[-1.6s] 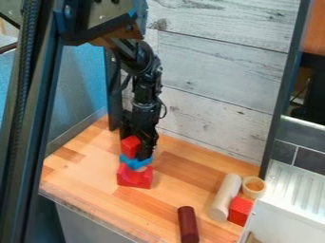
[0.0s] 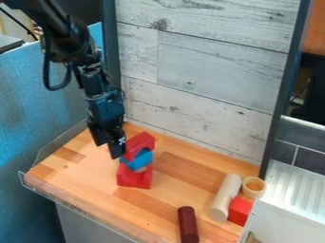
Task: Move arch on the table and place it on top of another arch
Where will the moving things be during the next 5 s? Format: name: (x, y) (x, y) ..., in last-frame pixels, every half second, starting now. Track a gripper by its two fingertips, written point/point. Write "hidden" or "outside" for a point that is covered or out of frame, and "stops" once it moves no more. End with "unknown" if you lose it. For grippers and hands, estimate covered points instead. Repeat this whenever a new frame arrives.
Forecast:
red arch block: (135, 177) (135, 177) (135, 177) (135, 177) (135, 177) (139, 176) (140, 174) (127, 152) (127, 133) (133, 121) (137, 122)
black robot gripper: (99, 145)/(115, 158) (93, 158)/(114, 170) (97, 161)/(123, 171) (106, 168)/(129, 176) (114, 175)/(135, 182) (119, 171)/(133, 175) (119, 168)/(129, 170) (106, 155)/(118, 151) (108, 141)/(119, 134) (116, 130)/(126, 122) (121, 130)/(131, 122)

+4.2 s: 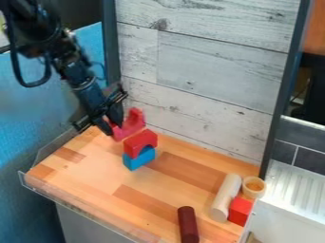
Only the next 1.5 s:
red arch block: (127, 125) (135, 120) (138, 124) (140, 127)
black robot gripper: (110, 135)/(120, 127) (119, 128)/(129, 121) (123, 132)/(133, 124) (127, 135)/(136, 126)

